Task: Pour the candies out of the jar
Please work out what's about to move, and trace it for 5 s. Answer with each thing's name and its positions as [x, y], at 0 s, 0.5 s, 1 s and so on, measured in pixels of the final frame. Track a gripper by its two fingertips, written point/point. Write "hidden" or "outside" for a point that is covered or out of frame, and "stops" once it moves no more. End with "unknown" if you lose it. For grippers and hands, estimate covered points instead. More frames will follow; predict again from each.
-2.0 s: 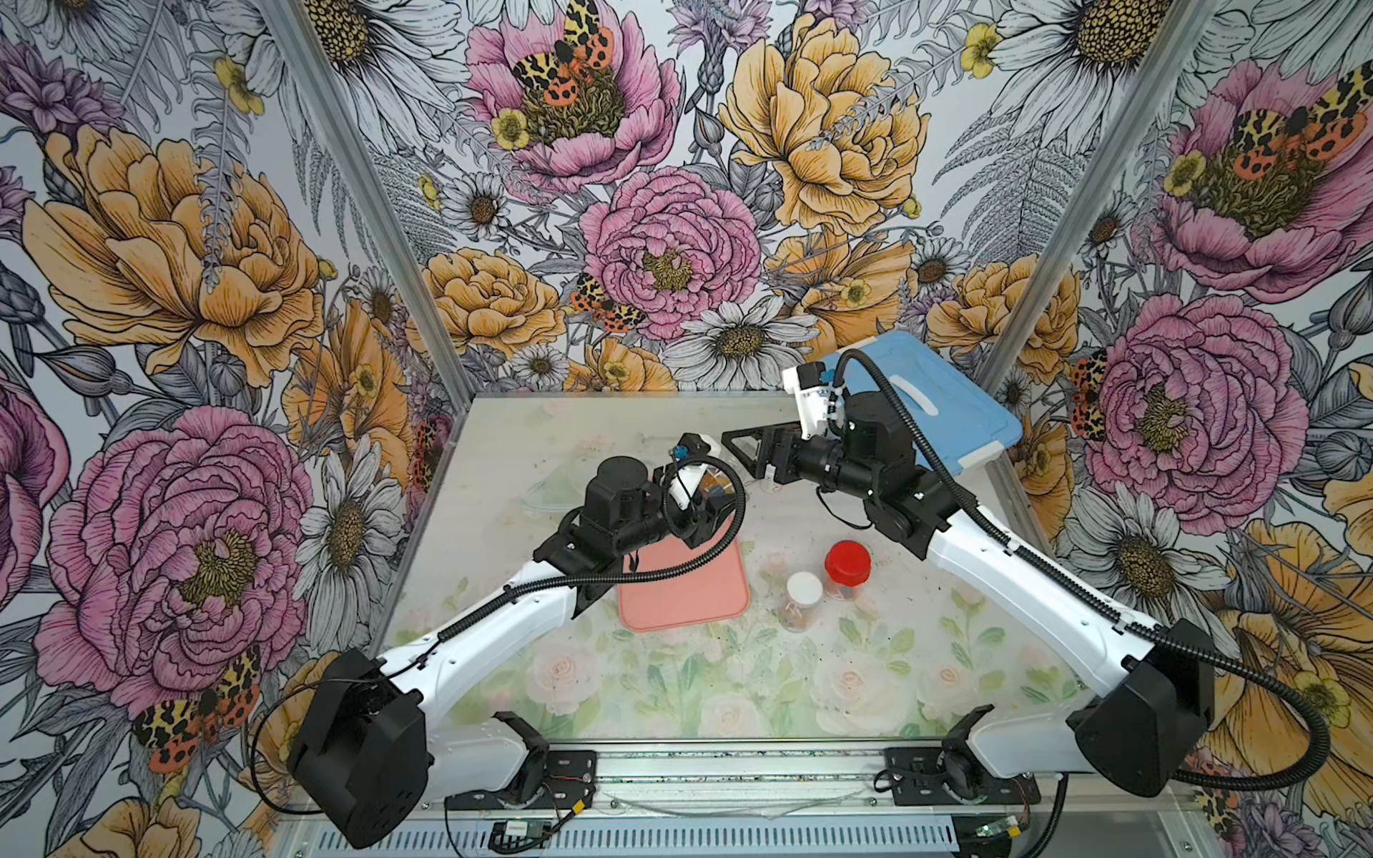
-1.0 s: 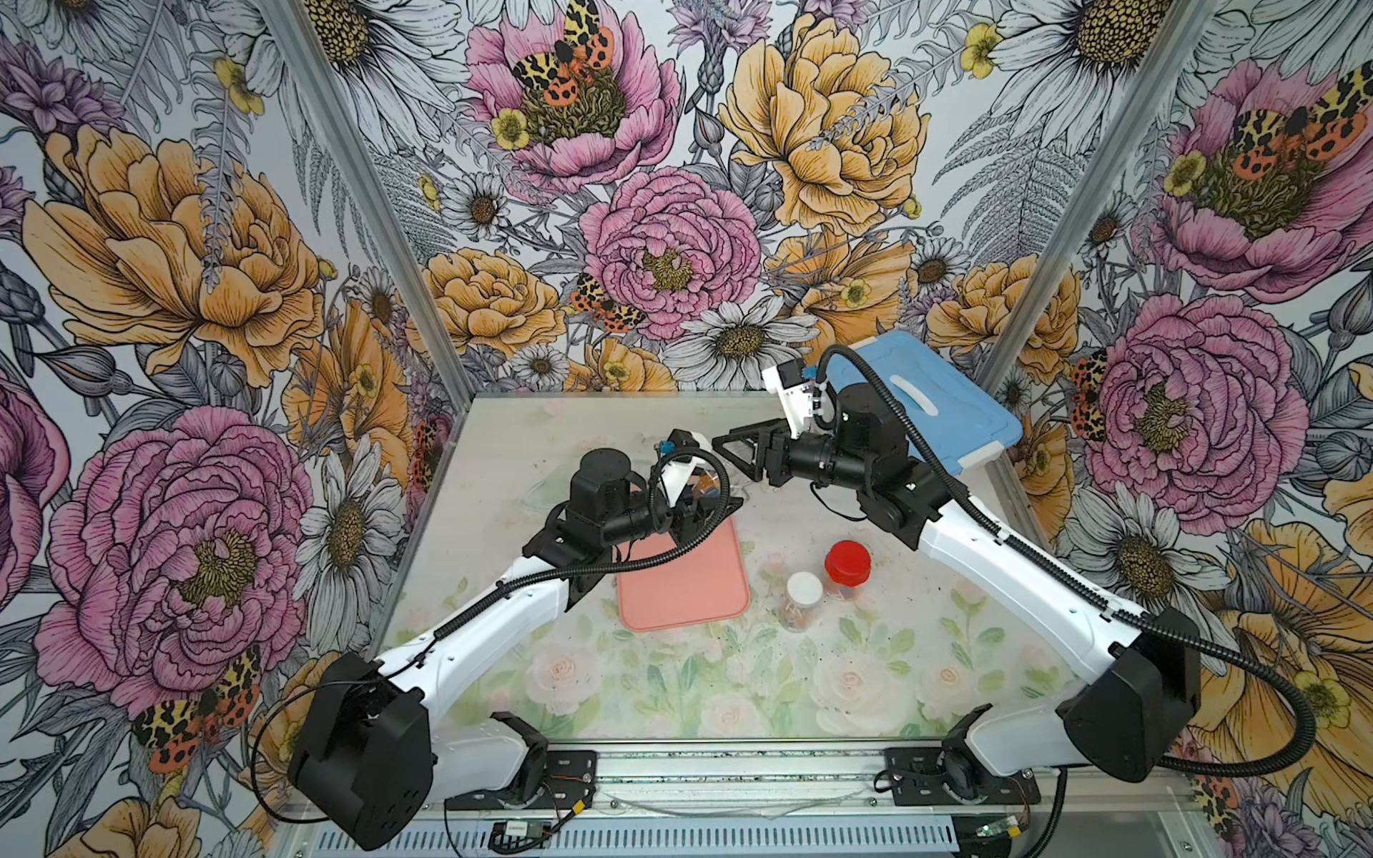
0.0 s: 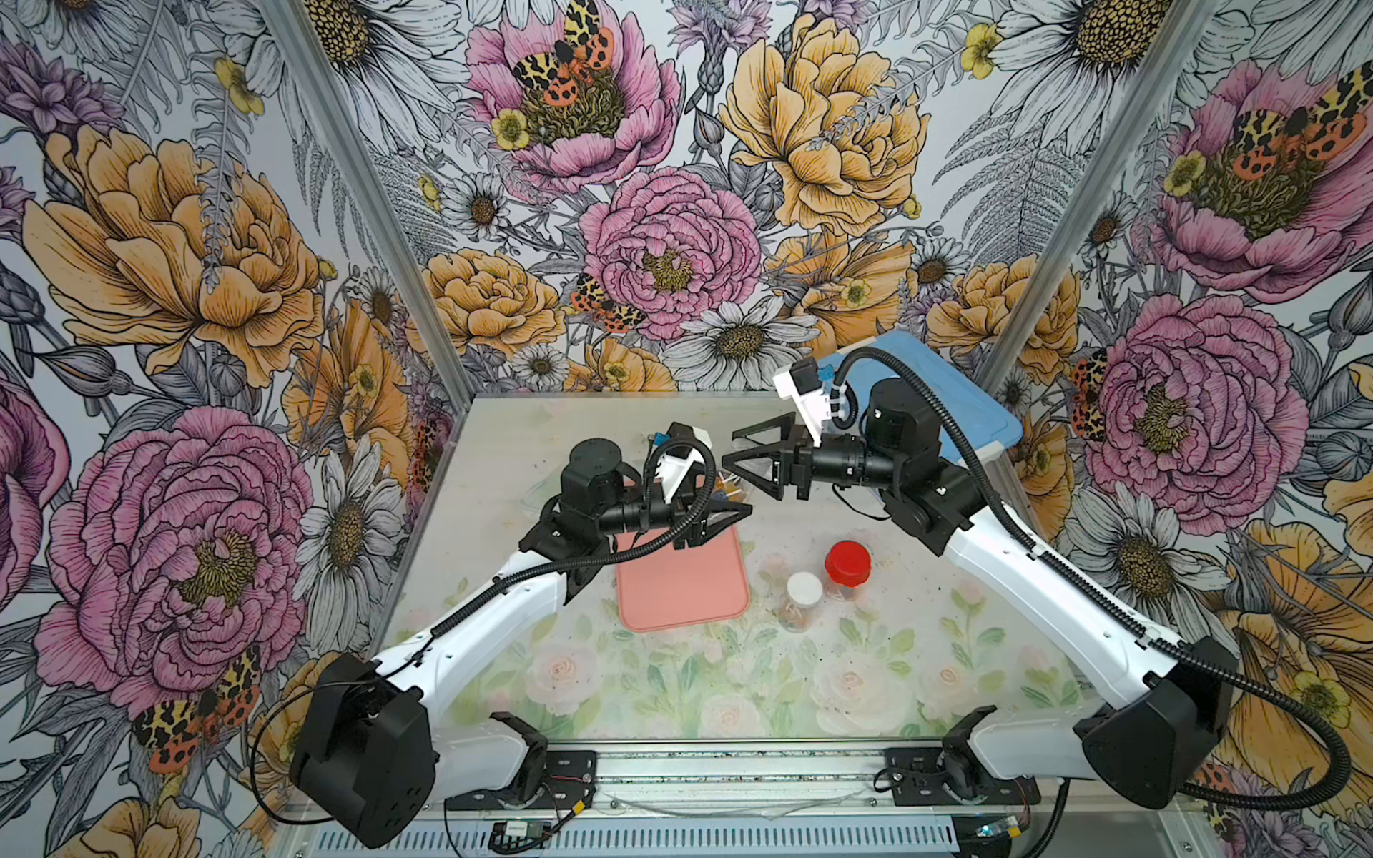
robot's right gripper: [723, 461]/[734, 438] [746, 433]/[770, 411] [732, 437]/[760, 421] [723, 442]/[747, 432] [724, 441]/[747, 432] [721, 443]/[745, 434] [724, 443]/[743, 435] [729, 446]/[745, 438] stops

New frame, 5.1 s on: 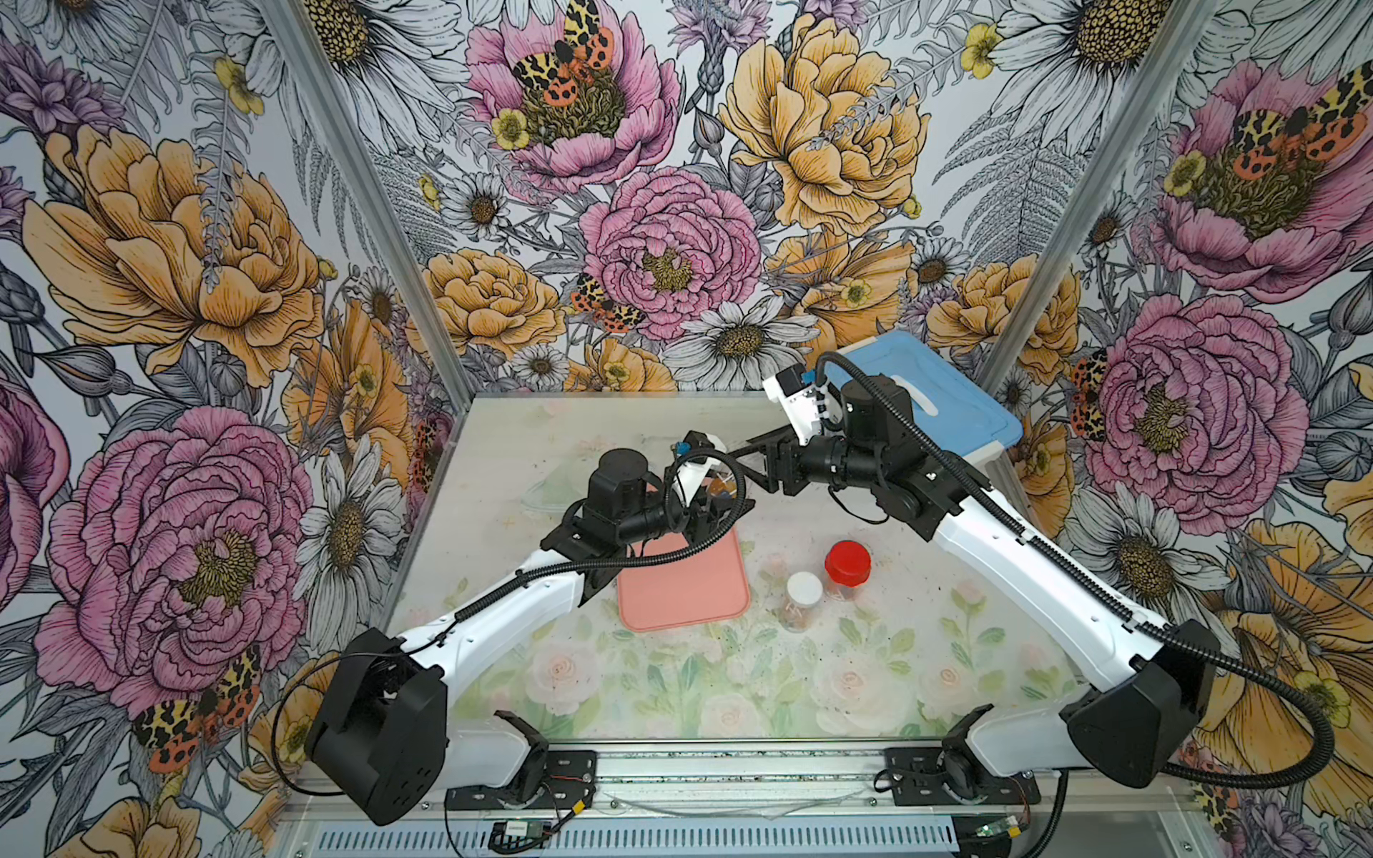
robot's right gripper: [731, 456]/[750, 444] [734, 448]/[748, 441] [734, 444]/[747, 436] [733, 439]/[744, 433] [735, 439]/[745, 433] [732, 447]/[745, 434] [729, 456]/[747, 435] [738, 465]/[746, 443] [738, 467]/[749, 438] [739, 435]/[771, 407] [729, 425]/[771, 413]

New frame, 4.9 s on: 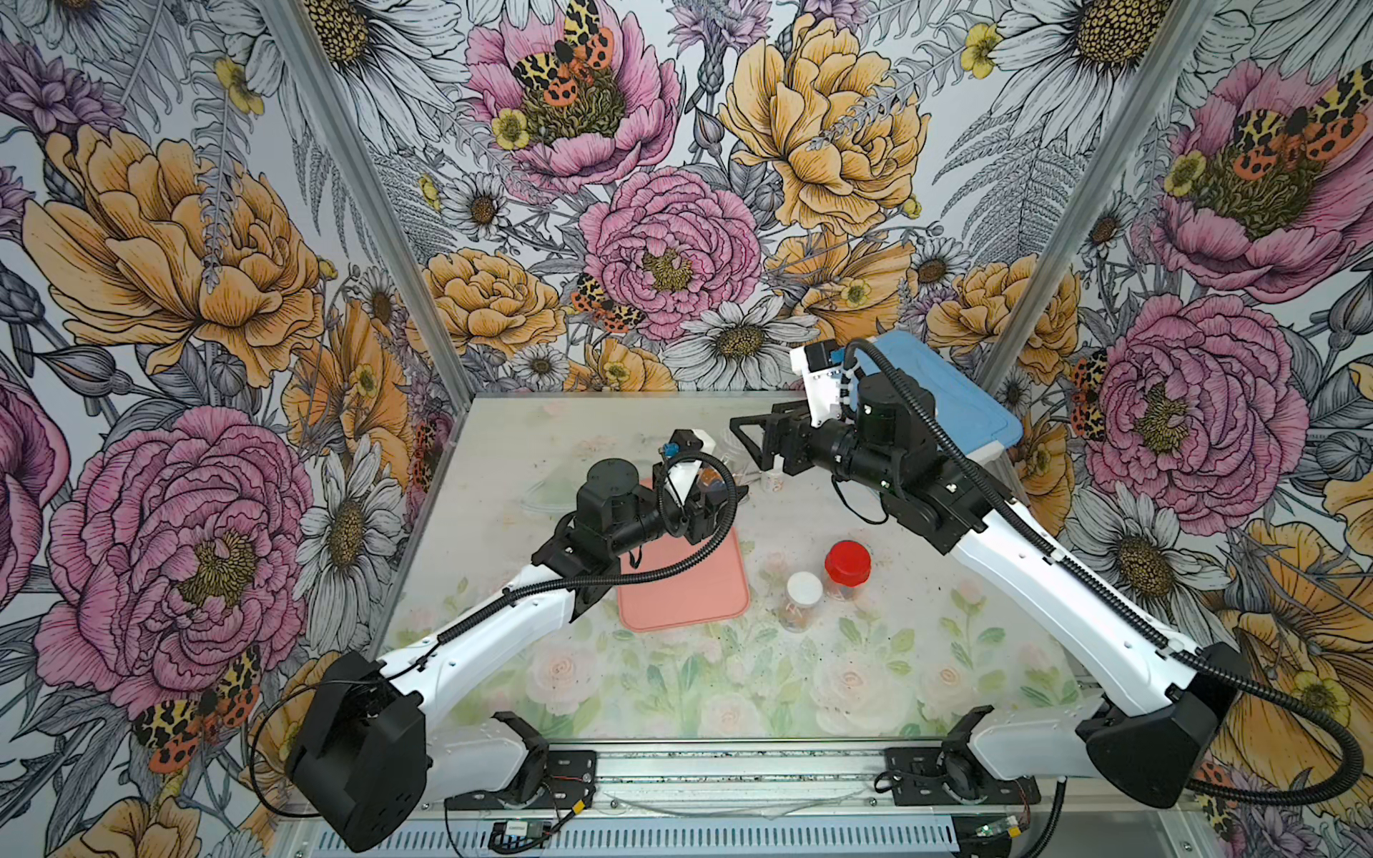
clear plastic jar: [708, 478] [704, 478] [707, 478] [717, 476] [723, 478] [727, 480] [690, 494] [669, 502] [667, 502] [662, 504] [662, 520]
clear round lid: [725, 453] [719, 450] [722, 451] [732, 453] [736, 453] [753, 455] [776, 482] [789, 526] stops
colorful candies: [706, 485] [701, 485] [705, 485] [714, 485] [719, 489] [723, 491] [688, 500] [667, 506] [665, 506] [659, 508] hidden
robot's left gripper: [724, 466]/[746, 489] [719, 464]/[742, 487] [719, 465]/[742, 488] [732, 480]/[742, 507] [736, 485]/[744, 512] [737, 483]/[746, 512] [704, 493]/[722, 512] [673, 498]/[697, 512] [670, 500]/[694, 513] [664, 505]/[689, 517] [665, 542]/[691, 550]
robot's right gripper: [732, 423]/[773, 410] [715, 437]/[753, 425] [717, 439]/[741, 431] [723, 460]/[732, 441] [730, 462]/[738, 442] [744, 458]/[749, 442] [766, 451]/[783, 438] [781, 519]/[803, 513] [771, 521]/[793, 517] [765, 508]/[803, 504] [774, 480]/[826, 477]

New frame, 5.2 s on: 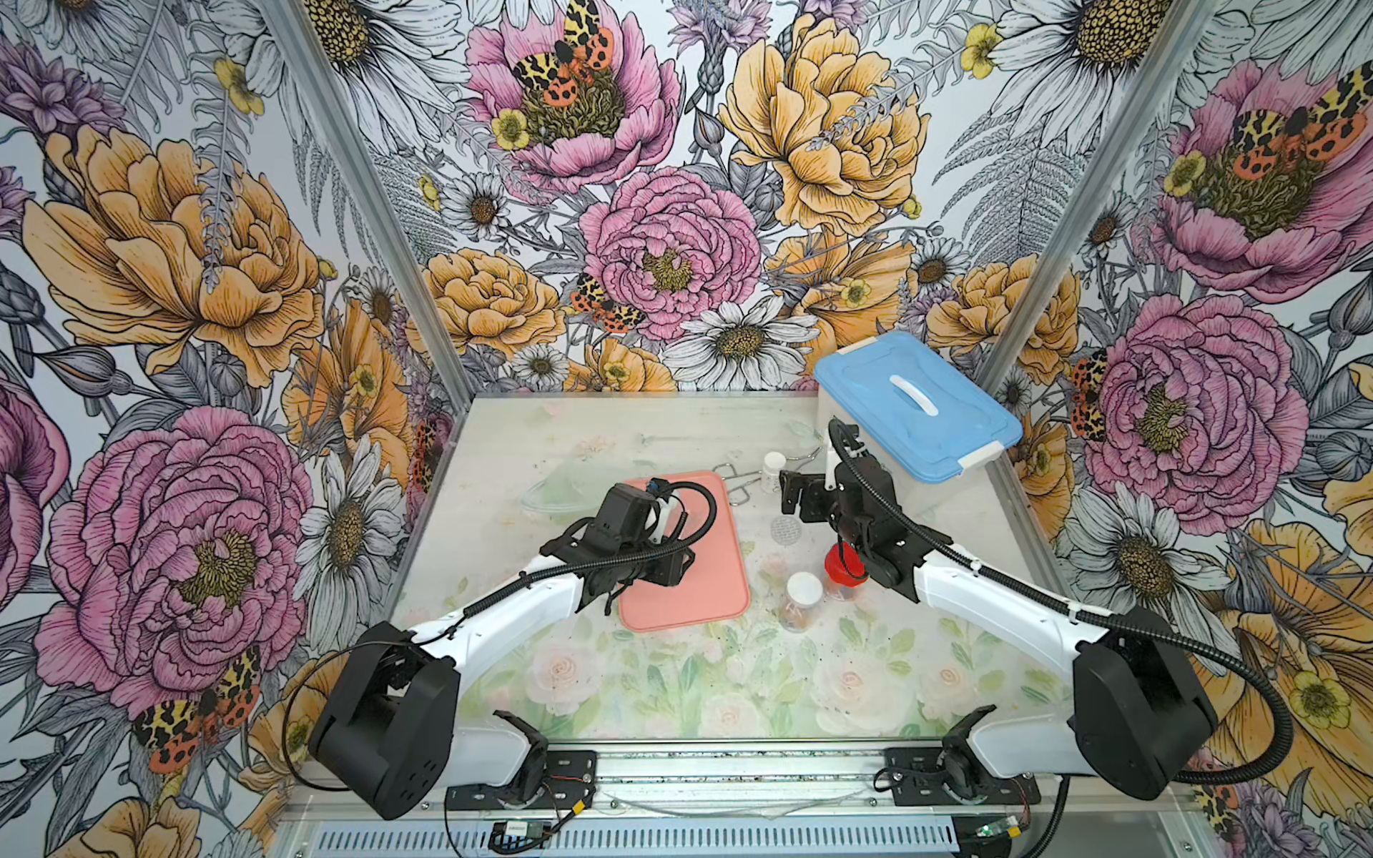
clear plastic jar: [663, 528] [648, 538] [641, 558] [646, 562] [647, 568] [647, 567] [652, 549] [662, 525] [695, 508] [725, 500] [752, 495]
robot's left gripper: [665, 552]/[692, 558] [650, 543]/[677, 555] [635, 550]/[655, 572] [637, 548]/[654, 573] [632, 547]/[648, 575] [634, 545]/[649, 572] [634, 544]/[649, 572] [631, 494]/[654, 515] [674, 489]/[701, 506] [716, 501]/[739, 524] [721, 502]/[744, 527]
robot's right gripper: [782, 473]/[835, 473] [798, 480]/[851, 482] [798, 475]/[850, 479] [797, 473]/[849, 478] [798, 474]/[849, 478] [801, 472]/[853, 477] [804, 470]/[855, 475] [796, 461]/[845, 459] [762, 454]/[791, 441] [729, 478]/[749, 467] [725, 482]/[742, 474]

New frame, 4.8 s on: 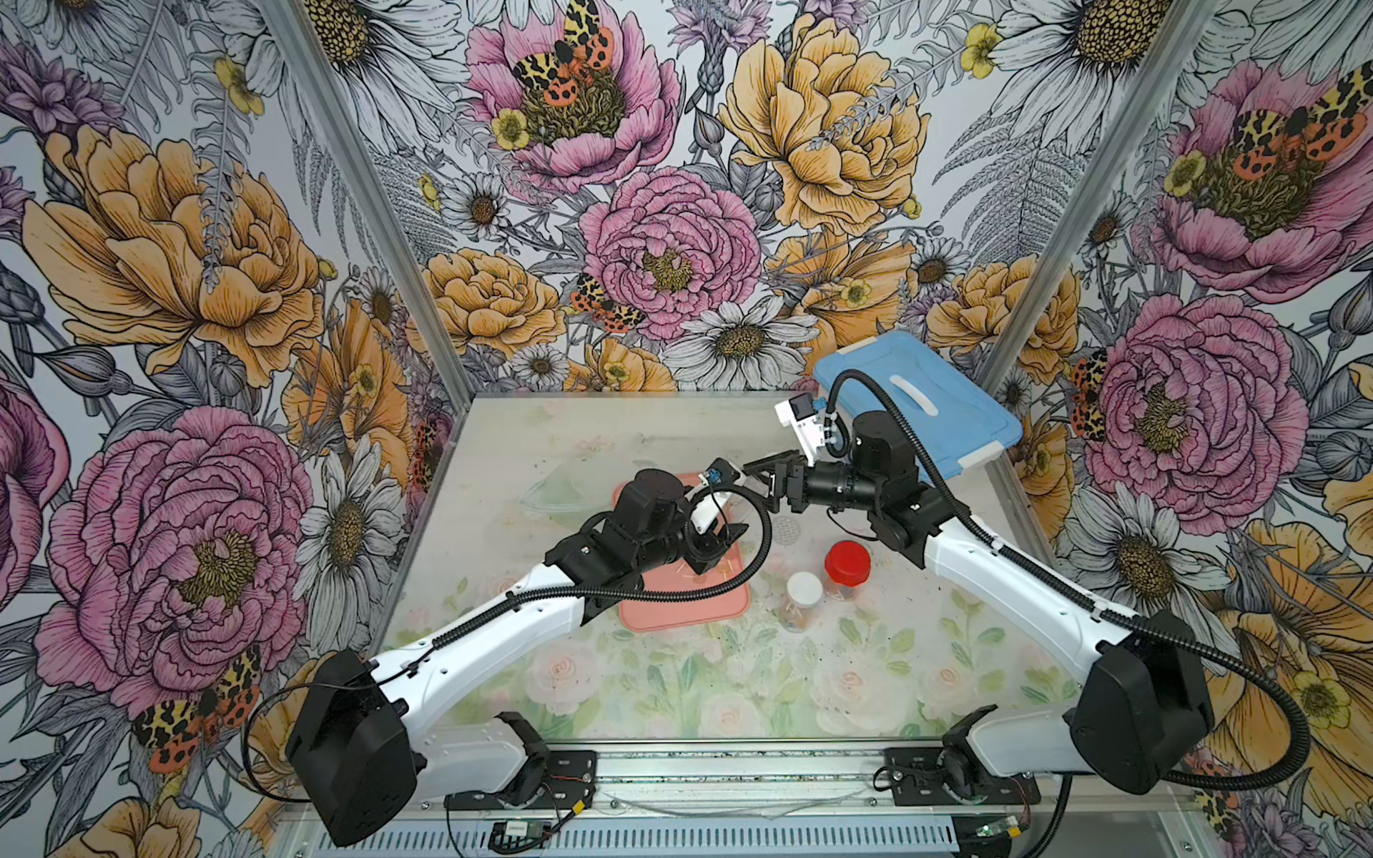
clear plastic jar: [740, 498] [771, 492] [801, 487] [843, 489] stops
candy jar with white lid: [800, 601] [800, 601] [800, 601] [800, 601] [800, 601] [800, 601] [800, 601] [800, 601] [799, 601] [797, 602] [776, 580]
robot's left gripper: [722, 503]/[745, 528] [716, 498]/[740, 523] [701, 486]/[746, 528] [641, 488]/[694, 503] [647, 487]/[700, 502] [648, 488]/[701, 503] [628, 492]/[681, 497] [632, 493]/[683, 494] [654, 491]/[705, 494] [656, 489]/[707, 495] [641, 490]/[691, 498]
robot's right gripper: [727, 479]/[744, 470] [726, 484]/[735, 479] [754, 468]/[766, 467] [842, 469]/[869, 469] [833, 480]/[861, 477] [826, 480]/[864, 476] [806, 482]/[850, 473] [777, 570]/[821, 552] [783, 591]/[825, 573] [782, 594]/[816, 581] [785, 578]/[814, 568]

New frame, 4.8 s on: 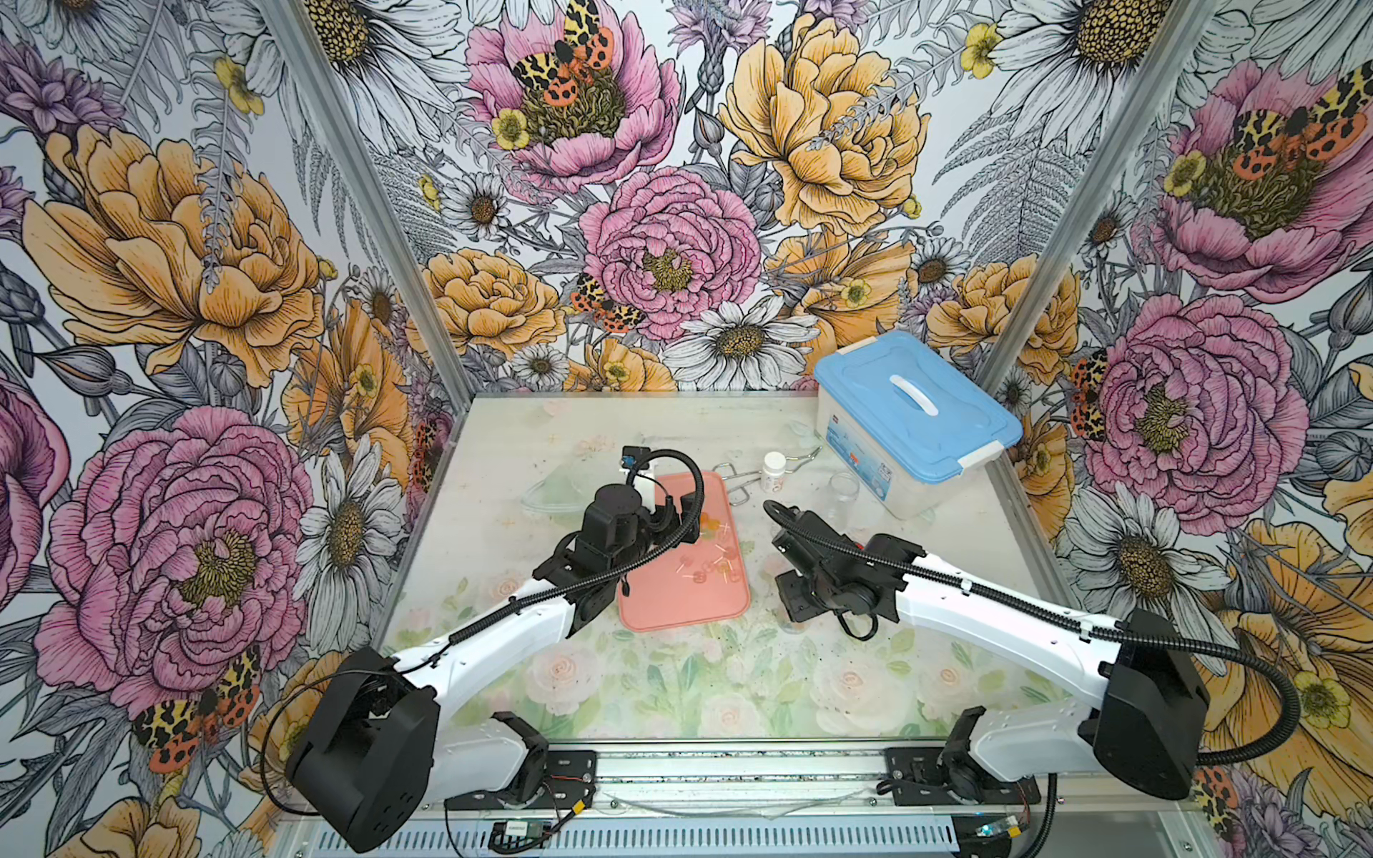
candy jar with white lid: [796, 603] [747, 546] [726, 504] stops
robot's left gripper: [651, 488]/[703, 495] [638, 489]/[685, 503] [672, 484]/[713, 515] [713, 479]/[750, 520] [717, 484]/[749, 522] [719, 487]/[746, 519] [727, 493]/[748, 520] [716, 488]/[738, 510] stops
robot's right gripper: [784, 595]/[813, 583] [759, 532]/[785, 525] [735, 477]/[755, 472] [738, 480]/[755, 475] [742, 487]/[758, 483] [743, 485]/[758, 481] [742, 481]/[757, 477] [743, 469]/[769, 469] [733, 457]/[761, 460] [726, 451]/[750, 455] [721, 453]/[745, 456]

